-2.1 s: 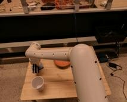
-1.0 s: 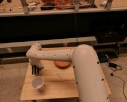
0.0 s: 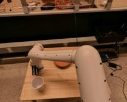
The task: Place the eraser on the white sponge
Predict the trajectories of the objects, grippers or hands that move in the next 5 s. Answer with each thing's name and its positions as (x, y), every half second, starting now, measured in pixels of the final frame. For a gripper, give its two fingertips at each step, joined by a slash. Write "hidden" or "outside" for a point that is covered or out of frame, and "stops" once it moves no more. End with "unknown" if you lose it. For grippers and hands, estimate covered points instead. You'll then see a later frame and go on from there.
robot's right gripper: (35, 68)/(34, 67) (35, 68)/(33, 67) (36, 68)/(33, 67) (36, 68)/(33, 68) (36, 68)/(33, 68) (37, 68)/(32, 68) (37, 68)/(32, 68) (38, 68)/(32, 68) stops

